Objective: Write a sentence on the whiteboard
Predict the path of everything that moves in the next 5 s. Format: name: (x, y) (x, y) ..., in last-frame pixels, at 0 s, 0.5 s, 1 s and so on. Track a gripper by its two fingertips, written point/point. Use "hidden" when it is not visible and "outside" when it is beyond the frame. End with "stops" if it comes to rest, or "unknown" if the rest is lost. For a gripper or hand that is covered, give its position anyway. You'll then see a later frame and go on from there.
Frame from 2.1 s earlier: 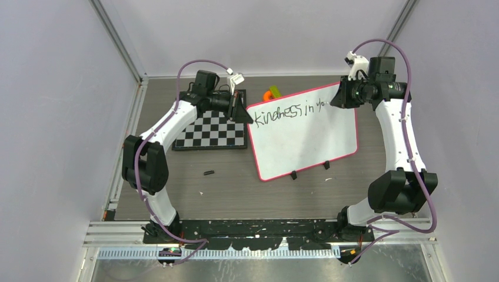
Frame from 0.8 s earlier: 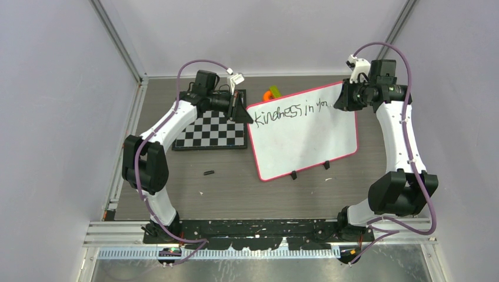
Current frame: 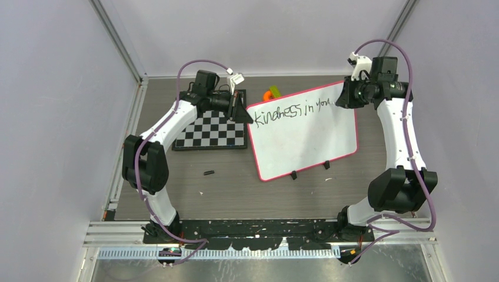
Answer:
white marker pen: (338, 104) (340, 102) (341, 100) (341, 104) (342, 102) (344, 99) (327, 110) (312, 122) (298, 135) (288, 144) (288, 140)
robot's left gripper: (253, 121)/(253, 121) (253, 121)/(253, 121) (253, 121)/(253, 121) (253, 121)/(253, 121) (253, 121)/(253, 121) (253, 121)/(253, 121) (250, 123)/(254, 126) (248, 135)/(253, 137) (255, 136)/(259, 138) stops
robot's right gripper: (338, 103)/(339, 103) (340, 104)/(341, 104) (340, 99)/(342, 98) (340, 104)/(342, 104) (341, 102)/(343, 102) (344, 99)/(346, 98) (327, 109)/(328, 108) (292, 143)/(294, 143) (287, 144)/(288, 143) (287, 145)/(288, 144) (288, 141)/(289, 140)

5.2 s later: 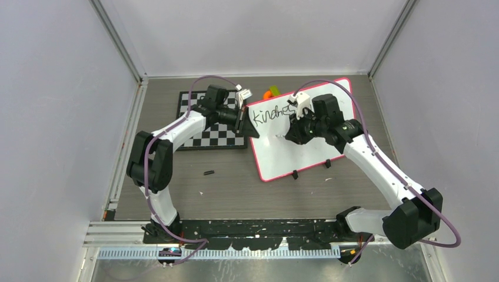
white marker pen: (288, 138) (288, 145) (288, 151) (288, 146) (289, 143) (290, 146) (292, 149) (293, 145) stops
robot's right gripper: (287, 137)/(288, 136) (287, 138)/(288, 137) (288, 151)/(289, 150) (288, 142)/(289, 141) (288, 142)/(290, 141) (290, 144)/(291, 143) (292, 149)/(294, 148) (291, 144)/(292, 143) stops

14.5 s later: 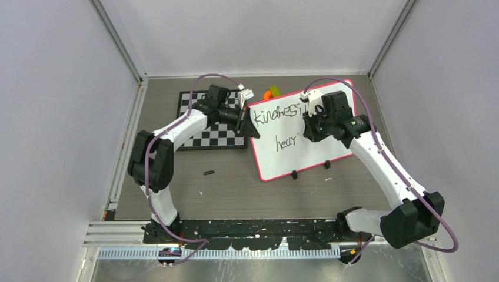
robot's left gripper: (260, 136)/(260, 136) (260, 136)/(260, 136) (260, 136)/(260, 136) (260, 136)/(260, 136) (260, 136)/(260, 136) (260, 136)/(260, 136) (260, 136)/(260, 136) (260, 136)/(260, 136) (256, 133)/(260, 136) (209, 139)/(215, 147) (200, 168)/(203, 179)
robot's right gripper: (306, 135)/(307, 134) (307, 143)/(309, 142) (310, 138)/(311, 137) (305, 139)/(307, 138) (307, 138)/(309, 137) (311, 138)/(312, 138) (315, 140)/(316, 139) (314, 140)/(316, 139) (310, 135)/(312, 134) (306, 133)/(308, 132) (305, 134)/(306, 133)

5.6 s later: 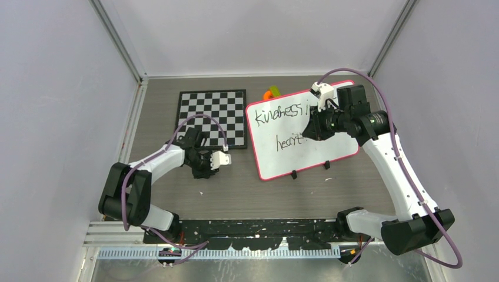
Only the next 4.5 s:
white marker pen: (306, 135) (297, 131) (282, 134) (273, 146) (271, 151) (271, 152) stops
black marker cap: (209, 173) (224, 165) (241, 156) (246, 156) (249, 157) (251, 157) stops
robot's left gripper: (208, 173)/(208, 177) (219, 168)/(219, 169) (241, 154)/(241, 155) (243, 158)/(243, 159) (246, 158)/(246, 159) (248, 158)/(248, 159) (253, 156)/(253, 157) stops
robot's right gripper: (305, 134)/(306, 133) (301, 129)/(302, 128) (281, 132)/(282, 132) (275, 146)/(276, 146) (273, 150)/(274, 149) (272, 151)/(273, 150) (271, 151)/(271, 150) (270, 154)/(270, 153) (267, 154)/(268, 154) (265, 154)/(266, 154)

